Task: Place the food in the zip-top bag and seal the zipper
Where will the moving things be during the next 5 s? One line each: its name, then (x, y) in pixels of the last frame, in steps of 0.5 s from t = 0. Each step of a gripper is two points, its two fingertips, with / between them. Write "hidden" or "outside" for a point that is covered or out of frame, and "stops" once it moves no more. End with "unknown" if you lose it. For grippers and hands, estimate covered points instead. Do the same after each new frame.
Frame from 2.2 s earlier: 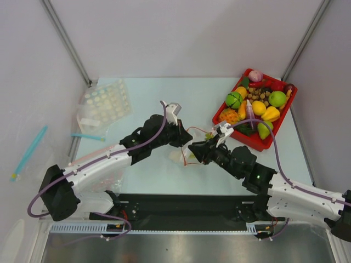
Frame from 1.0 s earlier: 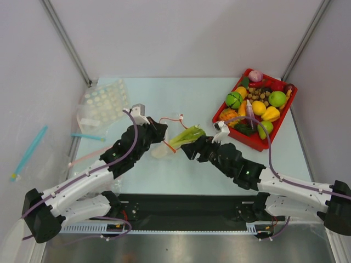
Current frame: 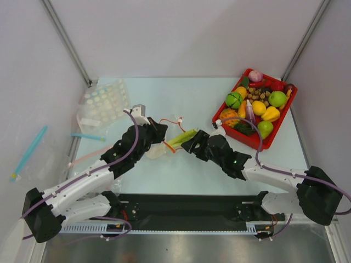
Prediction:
clear zip-top bag with orange zipper: (167, 138) (170, 140) (175, 140) (187, 136) (188, 133) (196, 139) (194, 137) (199, 140) (197, 145) stops
celery stalk: (174, 143) (175, 144) (178, 141) (188, 130) (192, 131) (197, 136) (197, 134) (201, 137) (201, 138) (200, 136) (202, 139)
robot's left gripper: (166, 126)/(166, 126) (172, 129)/(172, 129) (177, 131)/(177, 131) (180, 129)/(180, 129) (181, 130)/(181, 130) (190, 134)/(190, 134) (192, 134)/(197, 135) (194, 138)/(205, 144) (197, 141)/(206, 147) (199, 142)/(209, 150) (202, 142)/(212, 152)
robot's right gripper: (183, 144)/(193, 150) (180, 147)/(187, 151) (183, 146)/(184, 147) (190, 130)/(191, 130) (194, 139)/(195, 139) (199, 138)/(199, 138) (199, 140)/(200, 140) (201, 140)/(201, 140) (199, 143)/(201, 143) (195, 145)/(201, 143) (196, 146)/(203, 143)

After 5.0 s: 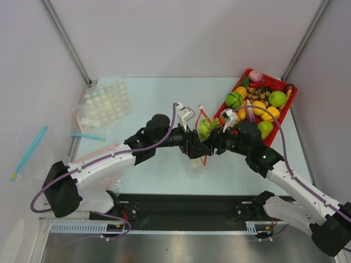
clear zip-top bag with orange zipper: (199, 144) (201, 148) (201, 150) (200, 150) (198, 152) (197, 155) (198, 166) (199, 162) (198, 162) (199, 164) (199, 165)
celery stalk: (202, 139) (203, 140) (207, 139) (208, 140) (206, 144) (203, 150) (208, 164) (206, 163) (206, 163) (208, 165) (210, 166)
robot's left gripper: (202, 142)/(211, 152) (205, 141)/(215, 152) (205, 141)/(215, 154) (206, 139)/(216, 154) (201, 134)/(213, 152) (200, 134)/(211, 155) (201, 139)/(209, 160) (209, 168)/(209, 188) (212, 173)/(209, 189) (215, 180)/(215, 180) (196, 155)/(196, 155)
robot's right gripper: (196, 146)/(203, 143) (199, 146)/(203, 144) (202, 146)/(211, 144) (203, 147)/(215, 144) (202, 147)/(214, 145) (196, 140)/(201, 139) (197, 139)/(205, 140) (221, 124)/(234, 125) (228, 123)/(241, 126) (227, 125)/(239, 128) (222, 130)/(233, 129)

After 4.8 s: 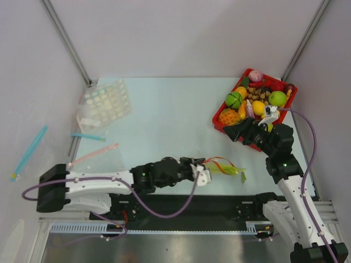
clear zip-top bag with orange zipper: (200, 167) (198, 162) (186, 154) (177, 153) (171, 154) (170, 154) (178, 147) (191, 141) (194, 144) (195, 146) (196, 148)
celery stalk: (211, 168) (208, 163) (195, 157) (186, 156) (181, 159) (179, 157) (182, 152) (198, 141) (198, 144) (198, 146) (198, 147)
robot's left gripper: (206, 160)/(206, 160) (190, 151)/(190, 151) (169, 141)/(169, 141) (161, 141)/(161, 141) (157, 141)/(157, 141) (155, 143)/(155, 143) (161, 135)/(161, 135) (163, 134)/(178, 144) (166, 123)/(184, 136) (175, 119)/(187, 134) (180, 116)/(189, 131)
robot's right gripper: (224, 127)/(235, 129) (221, 135)/(231, 130) (223, 139)/(233, 130) (219, 154)/(223, 139) (199, 166)/(204, 147) (195, 162)/(198, 153) (200, 150)/(200, 150) (209, 140)/(209, 140) (206, 145)/(206, 145) (206, 147)/(206, 147) (206, 148)/(206, 148)

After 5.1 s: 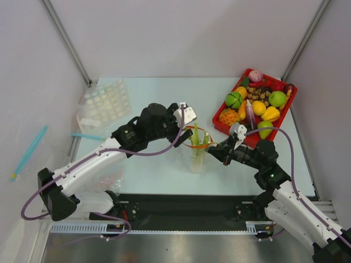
clear zip-top bag with orange zipper: (197, 148) (190, 152) (190, 147) (184, 145) (182, 141) (180, 139) (179, 139) (179, 140) (180, 140) (181, 142) (187, 146)
celery stalk: (198, 147) (199, 148) (201, 144) (193, 140) (189, 136) (186, 134) (186, 133) (186, 134) (187, 135) (189, 138) (193, 141)
purple eggplant: (250, 115) (250, 115) (250, 115) (250, 115) (250, 115) (250, 115) (251, 115) (251, 121) (248, 122) (231, 125) (218, 139)
robot's left gripper: (181, 119)/(190, 135) (190, 132)/(194, 148) (195, 144)/(195, 144) (188, 141)/(188, 141) (185, 134)/(185, 134) (180, 133)/(180, 133) (181, 134)/(181, 134) (180, 135)/(180, 135) (182, 136)/(182, 136) (184, 138)/(184, 138) (192, 143)/(192, 143)
robot's right gripper: (206, 149)/(206, 149) (206, 149)/(206, 149) (206, 148)/(209, 143) (212, 139)/(223, 132) (231, 125)/(247, 128) (249, 114)/(261, 120) (247, 104)/(260, 109) (249, 112)/(253, 113) (260, 102)/(264, 103) (236, 109)/(240, 109) (214, 136)/(216, 132)

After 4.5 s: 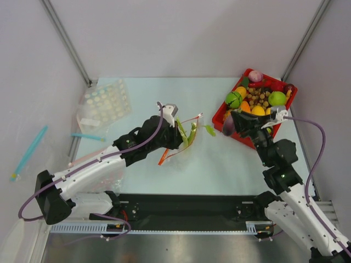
clear zip-top bag with orange zipper: (182, 142) (187, 146) (191, 149) (190, 150) (186, 147) (182, 145) stops
celery stalk: (189, 138) (193, 141) (197, 143) (196, 142) (193, 140) stops
purple eggplant: (230, 125) (218, 140) (208, 148) (201, 145) (191, 150) (184, 156) (183, 159) (185, 159) stops
robot's left gripper: (184, 139)/(184, 139) (192, 143)/(192, 143) (195, 145)/(195, 145) (194, 143)/(194, 143) (188, 140)/(188, 140) (185, 138)/(185, 138) (185, 138)/(185, 138) (187, 139)/(187, 139) stops
robot's right gripper: (233, 111)/(237, 110) (215, 137)/(216, 133) (211, 144)/(213, 140) (203, 140)/(205, 136) (191, 141)/(192, 138) (193, 143)/(198, 133) (232, 109)/(242, 110) (264, 105)/(276, 117) (263, 105)/(277, 115) (261, 115)/(273, 125) (258, 121)/(270, 130)

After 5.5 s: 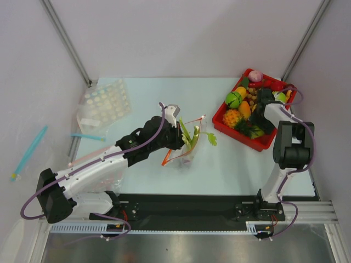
clear zip-top bag with orange zipper: (184, 144) (184, 144) (184, 144) (189, 149) (190, 151) (188, 151) (180, 149) (178, 151) (181, 148) stops
celery stalk: (191, 140) (191, 140) (191, 140) (195, 145) (195, 147) (193, 146) (186, 142) (183, 142) (186, 141) stops
purple eggplant: (186, 159) (186, 159) (186, 159) (189, 161) (188, 163) (184, 163) (171, 160) (171, 164) (175, 161) (178, 160) (180, 159)
green pear: (257, 131) (259, 114) (225, 120) (218, 140) (195, 156) (192, 154) (192, 145) (186, 147) (185, 152) (181, 158) (179, 159)
robot's left gripper: (187, 139)/(187, 139) (187, 139)/(187, 139) (187, 140)/(187, 140) (193, 145)/(193, 145) (195, 147)/(195, 147) (193, 147)/(193, 147) (186, 141)/(186, 141) (183, 144)/(183, 144) (185, 141)/(185, 141) (184, 140)/(184, 140) (183, 138)/(183, 138)
robot's right gripper: (255, 125)/(267, 133) (259, 102)/(273, 113) (218, 114)/(232, 111) (210, 146)/(219, 129) (184, 169)/(189, 149) (185, 159)/(195, 140) (183, 150)/(193, 135) (178, 154)/(186, 138) (176, 157)/(186, 138) (193, 142)/(204, 131) (196, 142)/(209, 136)

